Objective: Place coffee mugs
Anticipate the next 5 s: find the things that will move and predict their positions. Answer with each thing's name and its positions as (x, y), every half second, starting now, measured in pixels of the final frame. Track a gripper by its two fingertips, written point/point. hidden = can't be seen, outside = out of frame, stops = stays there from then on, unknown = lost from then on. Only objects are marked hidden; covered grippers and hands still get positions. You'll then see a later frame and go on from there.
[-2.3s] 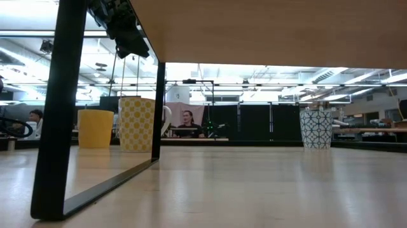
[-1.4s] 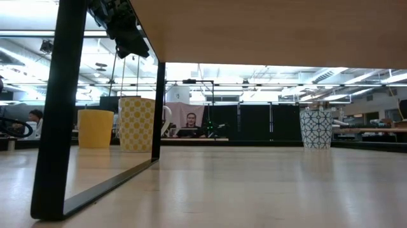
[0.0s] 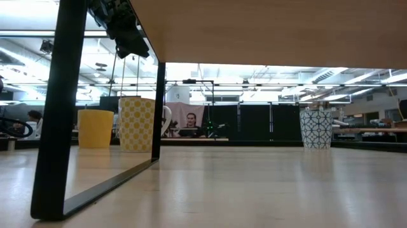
robot's left gripper: (147, 55)/(146, 50) (147, 55)/(146, 50) (147, 55)/(146, 50) (147, 55)/(146, 50) (147, 55)/(146, 50) (147, 55)/(146, 50) (147, 55)/(146, 50) (147, 55)/(146, 50) (147, 55)/(146, 50) (138, 71)/(141, 67) (111, 85)/(115, 84)

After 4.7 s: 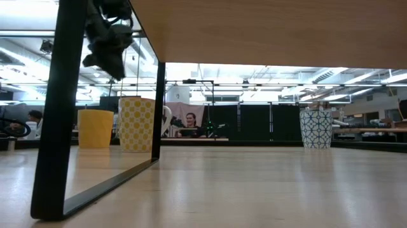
plain yellow mug: (95, 129) (95, 129) (95, 129) (96, 129) (96, 129) (124, 110) (169, 78) (199, 74) (209, 84) (216, 99) (220, 118)
robot's left gripper: (121, 80)/(125, 77) (112, 89)/(116, 88) (110, 104)/(115, 103) (108, 108)/(113, 109) (107, 119)/(111, 120) (115, 116)/(116, 116) (173, 68)/(174, 68) (204, 51)/(204, 50) (206, 67)/(206, 66) (213, 78)/(213, 78) (218, 107)/(218, 107)

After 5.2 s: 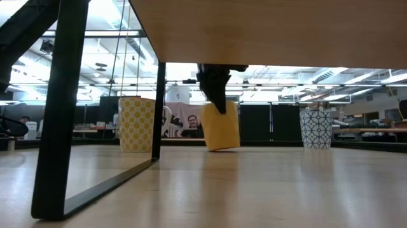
robot's left gripper: (220, 113)/(220, 113) (223, 114)/(223, 114) (223, 113)/(225, 112) (227, 62)/(228, 56) (180, 31)/(176, 22) (142, 58)/(136, 51) (142, 84)/(137, 80) (143, 85)/(139, 81) stops
robot's right gripper: outside outside outside outside outside outside (234, 36)/(232, 41) (237, 63)/(233, 67) (238, 55)/(233, 58) (243, 47)/(239, 49) (246, 59)/(241, 62)

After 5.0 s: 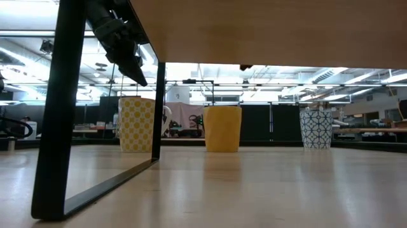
robot's right gripper: (246, 59)/(241, 62) (239, 69)/(232, 70) (238, 81)/(231, 82) (237, 84)/(230, 84) (238, 97)/(231, 97) (245, 110)/(240, 109) (242, 109)/(242, 109) (244, 86)/(243, 87) (235, 79)/(233, 79) (234, 88)/(227, 88) (239, 104)/(232, 103)

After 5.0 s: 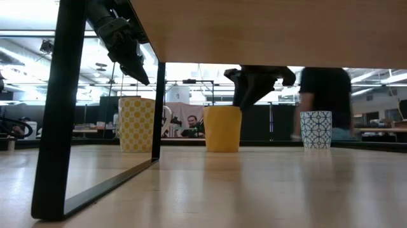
plain yellow mug: (223, 129) (229, 127) (235, 129) (249, 104) (263, 80) (271, 65) hidden hidden hidden hidden hidden
robot's right gripper: (239, 104)/(232, 103) (243, 113)/(237, 112) (241, 113)/(240, 113) (239, 108)/(238, 108) (249, 70)/(248, 71) (288, 16)/(288, 17) outside outside outside outside outside

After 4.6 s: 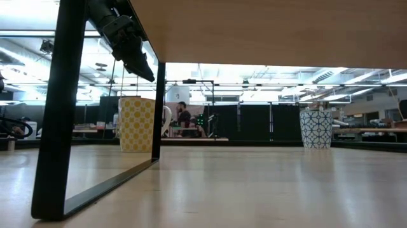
robot's left gripper: (152, 80)/(150, 75) (152, 80)/(150, 75) (152, 80)/(150, 75) (152, 80)/(150, 75) (152, 80)/(150, 75) (152, 80)/(150, 75) (152, 79)/(150, 74) (125, 78)/(129, 74) (118, 85)/(125, 80) (117, 92)/(125, 89) (115, 111)/(124, 110)

